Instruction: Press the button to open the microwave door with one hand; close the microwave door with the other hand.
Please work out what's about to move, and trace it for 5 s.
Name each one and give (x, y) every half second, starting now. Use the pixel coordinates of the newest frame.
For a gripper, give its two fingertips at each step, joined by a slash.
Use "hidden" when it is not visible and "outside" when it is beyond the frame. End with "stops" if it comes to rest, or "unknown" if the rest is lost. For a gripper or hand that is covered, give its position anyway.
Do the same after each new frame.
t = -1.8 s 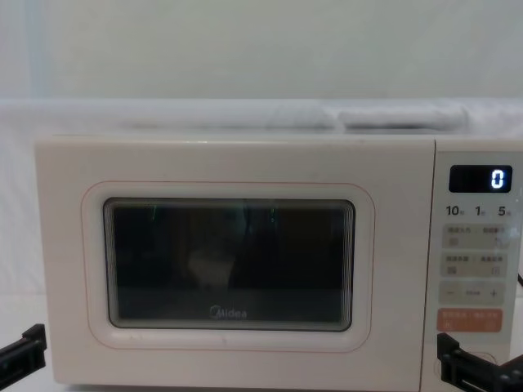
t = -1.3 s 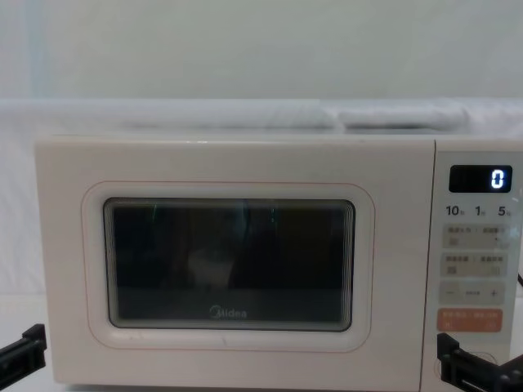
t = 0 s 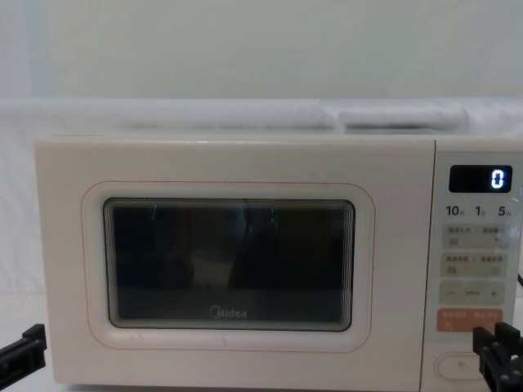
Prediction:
right gripper: (479, 335)/(500, 330) (488, 335)/(498, 333) (491, 339)/(502, 338) (494, 344)/(505, 342) (498, 348)/(508, 346) (480, 366)/(490, 364) (466, 369)/(476, 367) (466, 368)/(476, 365) (466, 363)/(475, 361) stops

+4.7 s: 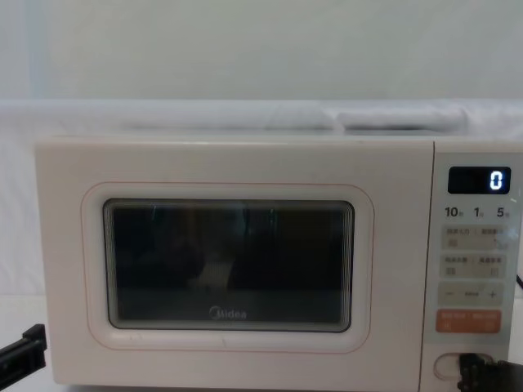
cream microwave door with window: (235, 263) (226, 276) (217, 290) (143, 294) (69, 297) (25, 300) stops
right gripper: (463, 362)/(472, 359) (463, 361)/(472, 359) (463, 359)/(472, 358) (480, 361)/(490, 359) (498, 362)/(508, 360) (513, 360)/(521, 357) (511, 356)/(521, 353) (498, 360)/(521, 351) stops

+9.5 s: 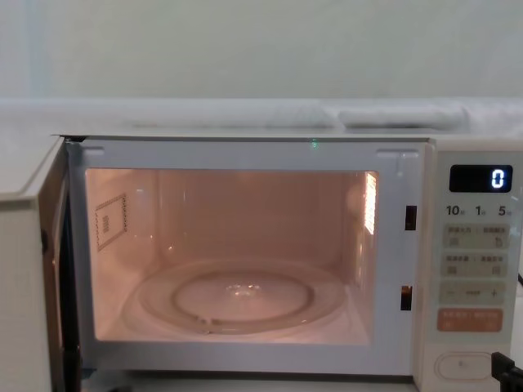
cream microwave door with window: (25, 300) (25, 300) (25, 300) (25, 300) (104, 301) (184, 301) (212, 292) (231, 283) (238, 276) (240, 272) (239, 269)
left gripper: outside outside outside outside outside (101, 213)/(91, 207) (155, 196)/(145, 190) (203, 185)/(192, 180) (225, 179)/(215, 175) (232, 176)/(222, 172) (228, 174)/(219, 171)

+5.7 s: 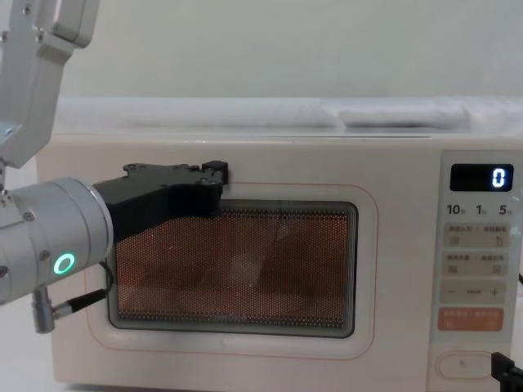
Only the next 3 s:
left gripper: (224, 172)/(214, 169) (223, 170)/(213, 167) (223, 168)/(212, 165) (197, 191)/(177, 183) (156, 230)/(119, 215) (129, 282)/(64, 264) (120, 308)/(42, 292)

